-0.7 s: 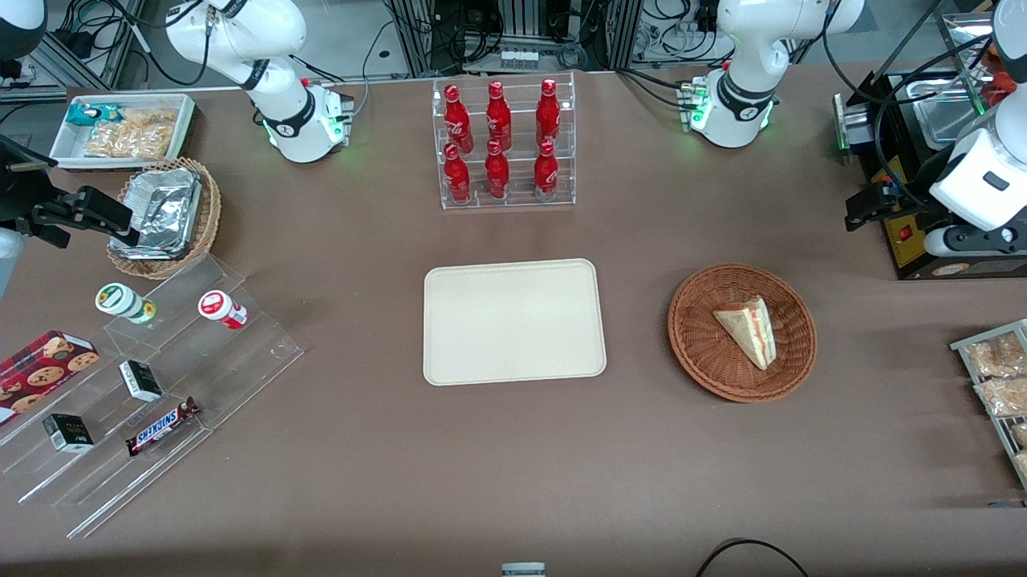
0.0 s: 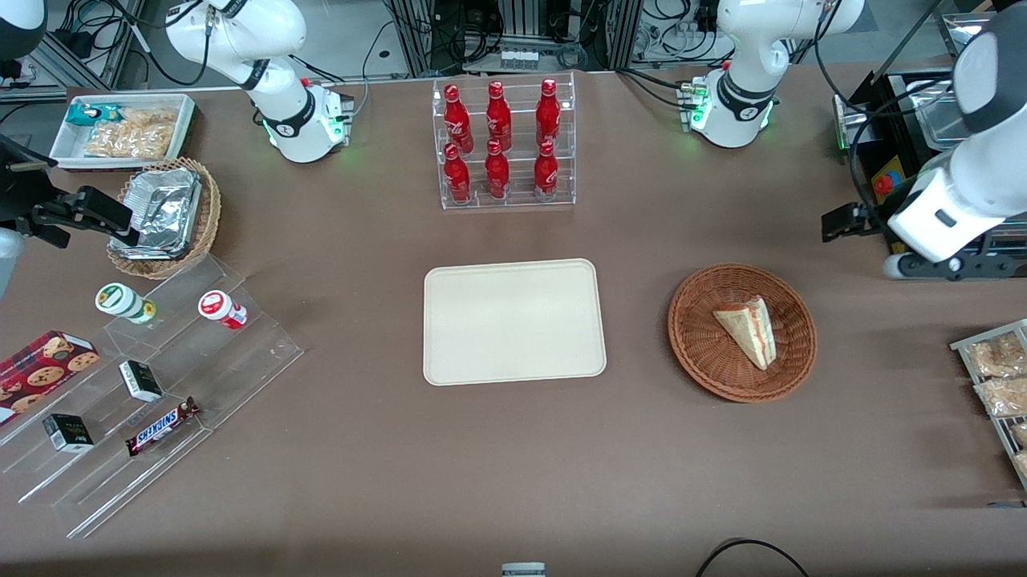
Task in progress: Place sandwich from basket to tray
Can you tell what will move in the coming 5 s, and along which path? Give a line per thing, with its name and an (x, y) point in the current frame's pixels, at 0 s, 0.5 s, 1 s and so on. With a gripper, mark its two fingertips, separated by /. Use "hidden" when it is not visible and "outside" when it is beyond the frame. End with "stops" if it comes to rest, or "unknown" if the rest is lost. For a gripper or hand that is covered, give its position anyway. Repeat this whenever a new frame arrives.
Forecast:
wedge sandwich: (748, 330) (748, 330) (748, 330) (748, 330) (748, 330) (748, 330) (749, 333) (750, 333) (717, 327) (646, 328) (579, 327)
gripper: (827, 236)/(888, 236) (790, 267)/(844, 267) (767, 293)/(815, 288) (747, 310)/(787, 292) (745, 319)/(778, 293) (737, 325)/(769, 300) (738, 325)/(762, 305) (751, 323)/(756, 318) (725, 293)/(731, 289) (656, 300)/(664, 298) (576, 304)/(583, 303)

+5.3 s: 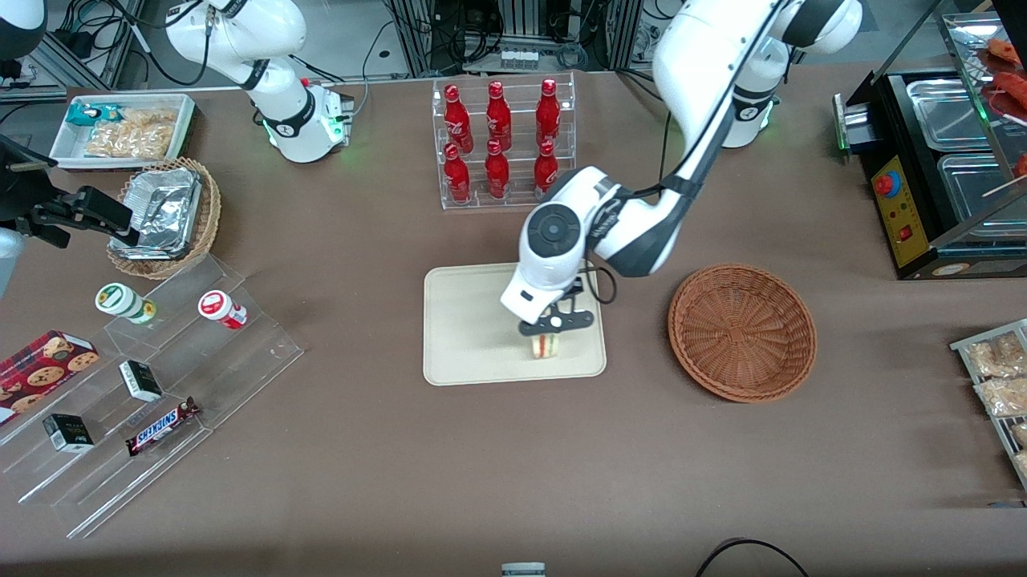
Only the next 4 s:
wedge sandwich: (544, 325) (521, 319) (514, 317) stops
gripper: (541, 304)/(547, 303) (515, 297)/(522, 296) (509, 296)/(515, 294) (497, 300)/(523, 294) (493, 300)/(537, 290) (562, 307)/(608, 289) (645, 305)/(692, 284) (731, 298)/(784, 280) (785, 263)/(842, 254)

